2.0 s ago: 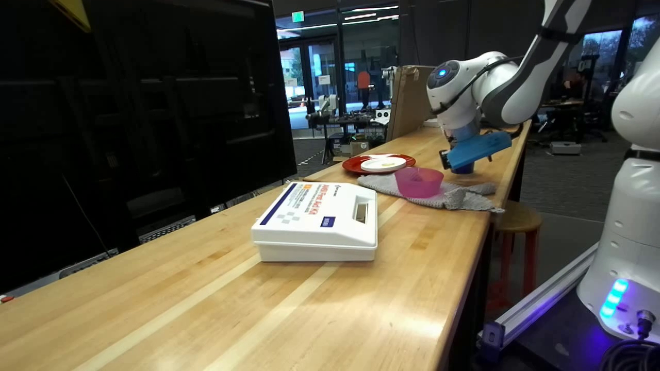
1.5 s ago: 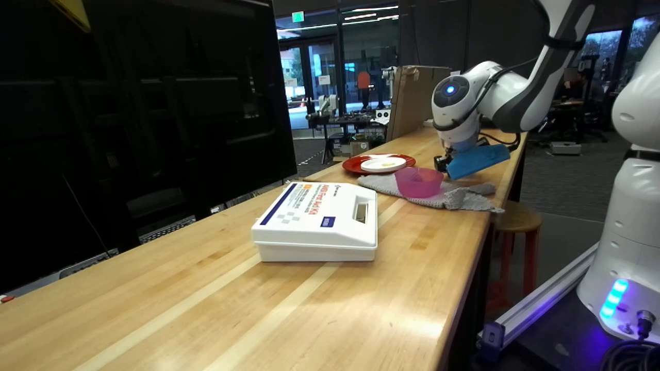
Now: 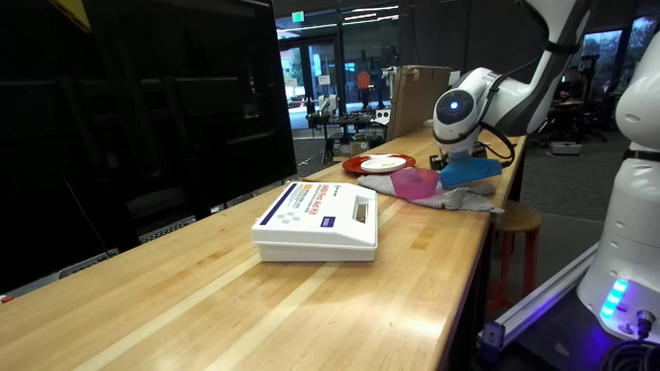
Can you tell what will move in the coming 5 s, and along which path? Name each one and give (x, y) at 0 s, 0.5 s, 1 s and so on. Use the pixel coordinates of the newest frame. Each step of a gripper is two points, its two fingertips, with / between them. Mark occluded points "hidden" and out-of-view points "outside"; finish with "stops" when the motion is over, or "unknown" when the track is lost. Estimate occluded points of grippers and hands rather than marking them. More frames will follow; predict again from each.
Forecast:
gripper: (472, 164)/(442, 171) (475, 159)/(446, 167) (471, 152)/(443, 159) (467, 141)/(440, 148) (468, 143)/(444, 148) (468, 143)/(445, 150) (460, 144)/(441, 153) (459, 145)/(443, 156) (465, 162)/(454, 178) (466, 159)/(453, 178) (464, 146)/(446, 163)

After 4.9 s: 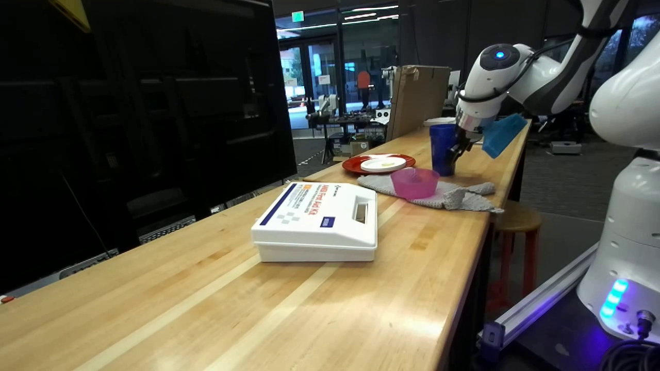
blue plastic cup: (443, 149) (443, 149) (443, 149) (442, 149) (438, 149) (434, 149) (430, 149) (426, 148) stops
gripper: (465, 150)/(448, 167) (465, 143)/(445, 159) (466, 153)/(452, 172) (463, 154)/(461, 176) (465, 150)/(474, 172) (458, 155)/(477, 173) (455, 154)/(476, 171) (450, 133)/(472, 149) (446, 122)/(469, 137) (431, 118)/(455, 132) (412, 116)/(439, 128)

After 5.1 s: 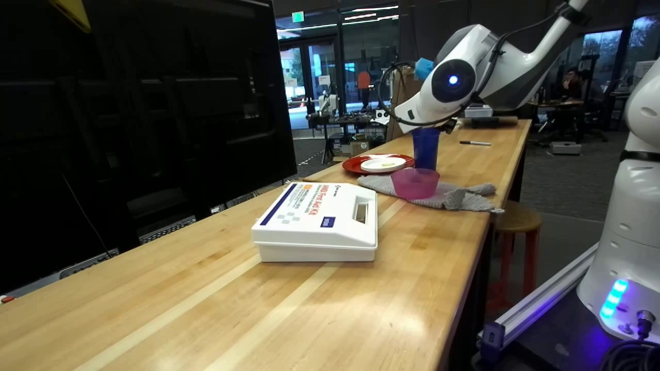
gripper: (408, 117)/(435, 128) (408, 136)/(438, 142) (416, 157)/(445, 159) (412, 166)/(441, 164) (411, 165)/(440, 162) (411, 164)/(440, 161) (409, 154)/(437, 152) (408, 145)/(436, 146) (408, 143)/(437, 143) (409, 130)/(437, 133) (409, 130)/(437, 133)

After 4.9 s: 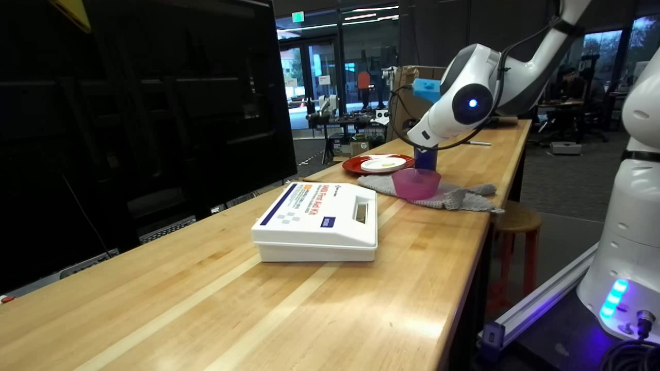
gripper: (409, 130)/(437, 133) (409, 130)/(437, 133) (409, 133)/(437, 136) (407, 135)/(435, 137) (403, 140)/(430, 139) (404, 143)/(430, 142) (406, 142)/(432, 141) (410, 142)/(433, 141) (419, 143)/(426, 143) (422, 143)/(425, 143) (419, 147)/(437, 148)

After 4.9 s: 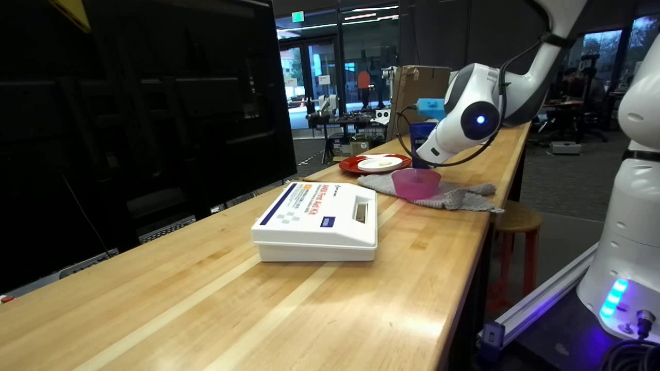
gripper: (420, 148)/(437, 148) (409, 147)/(437, 148) (406, 148)/(433, 148) (406, 143)/(434, 142) (409, 138)/(436, 137) (414, 134)/(441, 134) (417, 138)/(444, 137) (417, 144)/(444, 143) (415, 145)/(442, 144) (412, 146)/(438, 144) (407, 144)/(433, 143)

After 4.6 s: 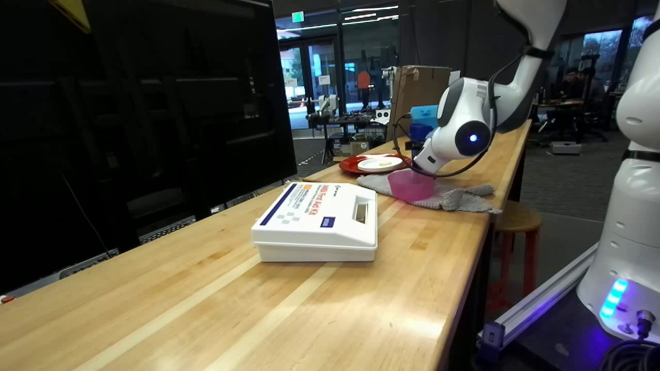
blue plastic cup: (422, 147) (422, 147) (422, 147) (422, 147) (423, 147) (423, 147) (424, 147) (422, 147) (413, 147) (407, 147) (407, 147)
gripper: (411, 146)/(437, 144) (406, 143)/(432, 142) (407, 140)/(432, 139) (412, 139)/(437, 138) (412, 140)/(437, 139) (410, 144)/(435, 143) (410, 152)/(435, 151) (406, 152)/(431, 150) (395, 145)/(419, 143) stops

